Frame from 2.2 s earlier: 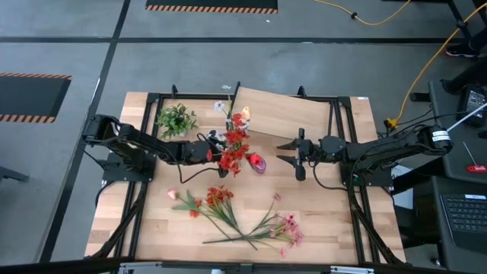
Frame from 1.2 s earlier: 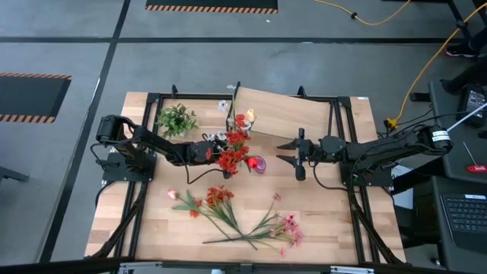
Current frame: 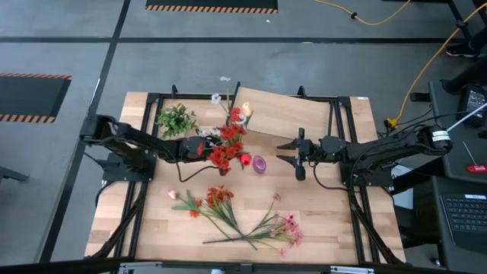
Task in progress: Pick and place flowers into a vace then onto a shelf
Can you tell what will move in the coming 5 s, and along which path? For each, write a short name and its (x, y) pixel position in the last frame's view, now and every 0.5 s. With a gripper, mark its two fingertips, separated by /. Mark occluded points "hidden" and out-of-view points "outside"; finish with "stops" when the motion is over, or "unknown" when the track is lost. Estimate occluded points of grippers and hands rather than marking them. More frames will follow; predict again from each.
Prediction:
glass vase with mixed bouquet: (228, 142) (218, 132) (222, 113) (233, 91) (240, 76) (240, 71) (240, 70) (240, 72) (240, 73) stops
robot's left gripper: (240, 144)/(242, 152) (238, 139)/(239, 147) (242, 119)/(243, 128) (248, 105)/(249, 114) (248, 91)/(250, 99) (249, 90)/(250, 97) (249, 90)/(250, 98) (248, 89)/(250, 98) (246, 92)/(248, 101) (241, 93)/(242, 103) (229, 97)/(230, 107)

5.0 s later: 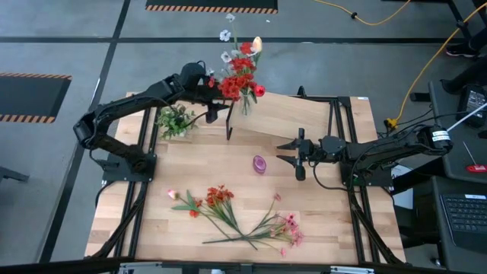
robot's left gripper: (229, 97)/(230, 107) (218, 99)/(219, 105) (208, 127)/(209, 130) (204, 149)/(204, 152) (209, 163)/(209, 163) (199, 182)/(199, 182) (186, 192)/(186, 192) (181, 190)/(182, 197) (183, 195)/(182, 202) stops

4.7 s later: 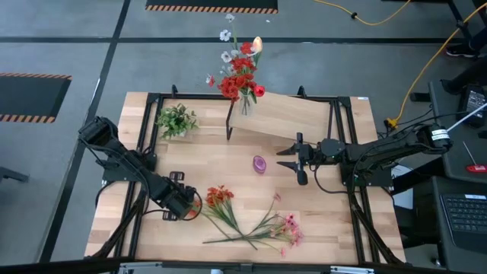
pink tulip: (195, 209) (196, 208) (199, 205) (201, 210) (210, 204) (218, 191) (210, 193) (196, 204) (202, 199) (217, 181) (230, 158)
orange-red flower bunch: (223, 211) (224, 209) (226, 205) (226, 205) (228, 203) (231, 195) stops
robot's left gripper: (181, 194)/(180, 201) (181, 197)/(180, 198) (171, 194)/(171, 194) (177, 198)/(177, 198) (190, 191)/(190, 191) (207, 169)/(207, 169) (194, 180)/(194, 180) (170, 195)/(170, 195) (178, 184)/(178, 184) (198, 162)/(198, 162) (222, 143)/(222, 143)
robot's right gripper: (277, 162)/(277, 154) (277, 163)/(277, 155) (277, 163)/(277, 155) (277, 163)/(277, 155) (277, 162)/(277, 155) (277, 162)/(277, 155) (277, 163)/(277, 155) (277, 163)/(277, 155) (277, 163)/(277, 155) (270, 167)/(269, 159) (256, 169)/(256, 161)

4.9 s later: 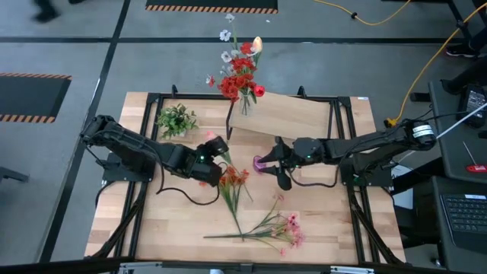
pink tulip: (228, 160) (237, 153) (243, 148) (246, 149) (248, 150) (249, 150) (250, 150) (251, 149) (251, 147) (249, 143) (254, 140)
robot's left gripper: (218, 143)/(218, 143) (230, 137)/(230, 137) (237, 130)/(237, 130) (240, 131)/(240, 131) (243, 136)/(242, 136) (236, 142)/(234, 145) (224, 160)/(224, 161) (218, 162)/(218, 162) stops
robot's right gripper: (259, 170)/(258, 162) (251, 165)/(252, 158) (251, 165)/(252, 158) (251, 163)/(251, 156) (251, 159)/(251, 159) (252, 159)/(252, 159) (253, 153)/(253, 153) (258, 155)/(258, 155) (248, 152)/(248, 152) (249, 148)/(249, 148) (254, 148)/(254, 148)

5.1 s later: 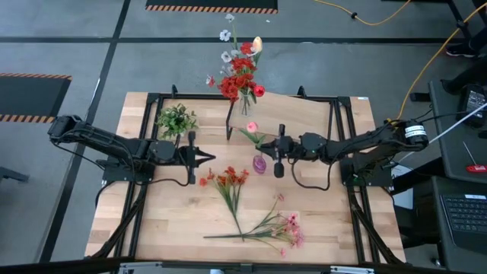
pink tulip: (256, 140) (257, 138) (256, 137) (247, 135) stops
robot's left gripper: (216, 157)/(216, 158) (216, 155)/(216, 156) (216, 155)/(216, 156) (216, 155)/(216, 156) (216, 155)/(216, 156) (216, 155)/(216, 156) (216, 157)/(216, 157) (223, 175)/(223, 175) (230, 195)/(230, 195) (226, 200)/(226, 200) (224, 197)/(229, 200)
robot's right gripper: (256, 148)/(256, 148) (257, 147)/(257, 147) (256, 146)/(256, 146) (256, 150)/(257, 146) (257, 150)/(258, 144) (264, 151)/(266, 144) (264, 156)/(264, 156) stops

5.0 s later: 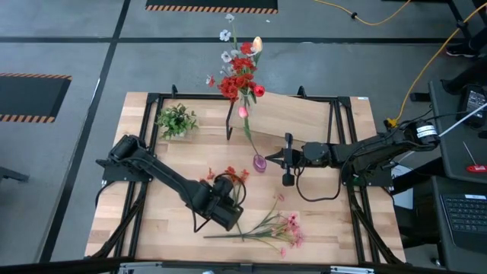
orange-red flower bunch: (230, 193) (230, 193) (230, 193) (230, 192) (228, 185) (226, 177) (223, 168) (227, 171) (233, 174) (238, 175) (243, 174)
robot's left gripper: (224, 197)/(229, 200) (223, 203)/(232, 206) (226, 206)/(235, 209) (227, 203)/(235, 206) (226, 201)/(228, 202) (214, 193)/(214, 194) (206, 179)/(206, 179) (212, 176)/(213, 176) (222, 178)/(222, 178) (227, 165)/(227, 166) (233, 164)/(233, 164)
robot's right gripper: (265, 159)/(266, 158) (266, 159)/(266, 158) (266, 162)/(266, 161) (266, 162)/(266, 162) (267, 164)/(267, 164) (266, 164)/(266, 164) (266, 173)/(266, 172) (269, 187)/(269, 186) (267, 182)/(267, 181) (267, 180)/(266, 178) (260, 178)/(258, 168)

